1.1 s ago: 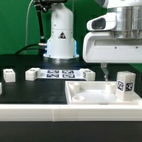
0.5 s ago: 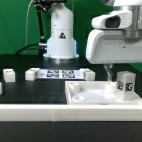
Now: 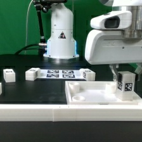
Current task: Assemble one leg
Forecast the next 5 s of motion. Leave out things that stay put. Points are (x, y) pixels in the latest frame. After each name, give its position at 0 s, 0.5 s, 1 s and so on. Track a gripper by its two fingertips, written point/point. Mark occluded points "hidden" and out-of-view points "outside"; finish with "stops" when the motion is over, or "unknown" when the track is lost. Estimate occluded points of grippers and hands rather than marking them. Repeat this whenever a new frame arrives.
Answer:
gripper: (121, 81)/(133, 80) (121, 81)/(133, 81) (121, 80)/(132, 82) (122, 80)/(129, 82) (122, 80)/(127, 82) (115, 80)/(135, 84) (114, 83)/(141, 85) (113, 84)/outside (118, 84)/(136, 84) (120, 84)/(133, 84) (119, 84)/(131, 85)

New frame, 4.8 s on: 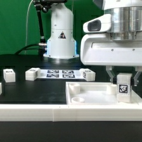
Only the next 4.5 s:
white table leg with tags: (124, 88) (126, 88) (127, 88) (127, 88) (127, 88) (127, 88) (126, 88) (124, 88) (119, 88) (113, 87)
white square tabletop: (101, 95) (102, 96) (102, 96) (102, 96) (102, 96) (102, 96) (101, 96) (100, 95) (96, 95) (91, 94)
gripper: (118, 84)/(131, 85) (120, 84)/(130, 86) (122, 83)/(127, 86) (123, 83)/(127, 87) (117, 82)/(135, 88) (113, 82)/(139, 86) (111, 82)/(140, 83) (117, 83)/(133, 84) (116, 83)/(129, 84) (106, 82)/(118, 84)

